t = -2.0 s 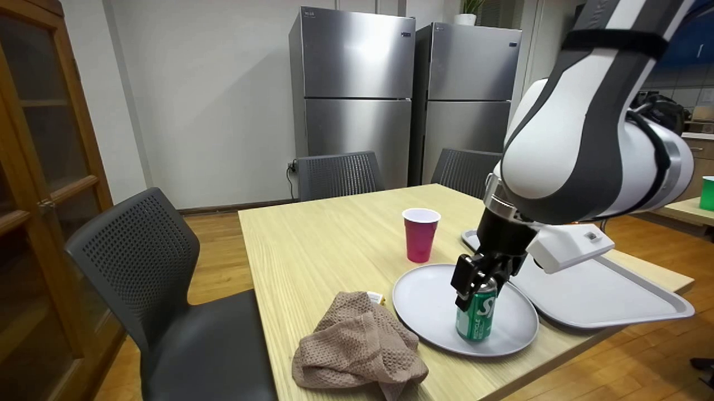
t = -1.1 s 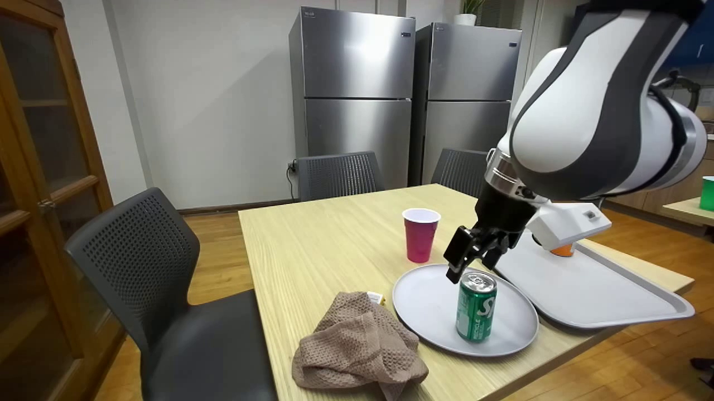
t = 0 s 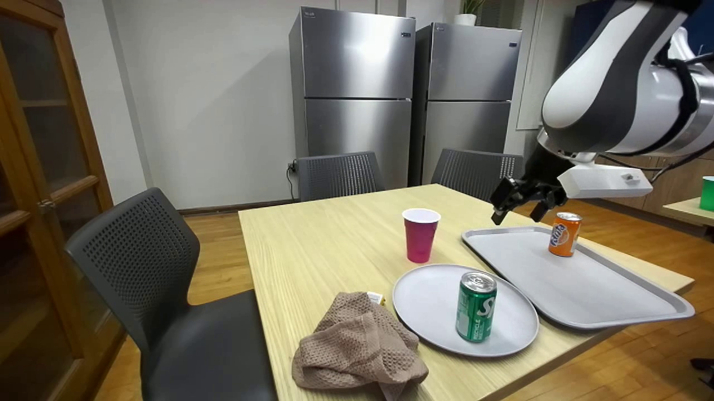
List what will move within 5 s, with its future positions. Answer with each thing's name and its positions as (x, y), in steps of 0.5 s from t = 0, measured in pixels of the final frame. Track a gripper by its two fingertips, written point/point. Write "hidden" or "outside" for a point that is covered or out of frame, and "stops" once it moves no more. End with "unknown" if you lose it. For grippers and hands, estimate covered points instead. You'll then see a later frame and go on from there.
gripper: (532, 217)/(497, 222) (552, 208)/(516, 211) (553, 208)/(517, 210) (571, 198)/(535, 199) (580, 197)/(544, 198) (572, 203)/(536, 204) (576, 201)/(540, 202) (585, 201)/(548, 201) (584, 210)/(547, 210) (581, 218)/(544, 217) (581, 219)/(544, 219)

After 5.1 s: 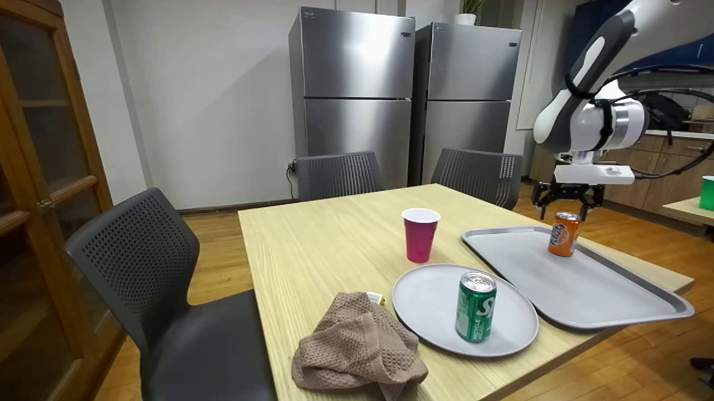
orange Fanta can: (564, 235) (564, 235) (562, 234) (560, 234) (551, 226) (537, 220) (523, 225) (508, 229) (490, 233) (482, 241) (474, 249)
gripper: (581, 219)/(544, 219) (582, 220)/(545, 220) (578, 223)/(549, 223) (576, 223)/(551, 223) (565, 215)/(541, 215) (551, 208)/(528, 209) (536, 213)/(514, 213) (520, 217)/(499, 217) (498, 219)/(478, 221) (482, 224)/(463, 229) (475, 234)/(457, 240)

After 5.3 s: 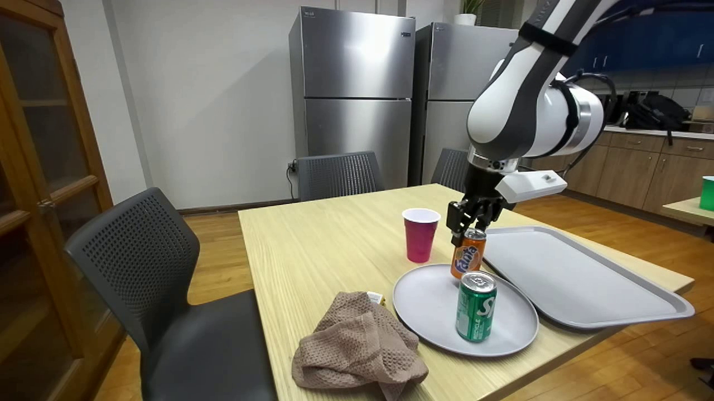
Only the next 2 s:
gripper: (475, 238)/(457, 245) (476, 242)/(459, 250) (478, 236)/(453, 246) (478, 218)/(449, 224) (497, 208)/(467, 214)

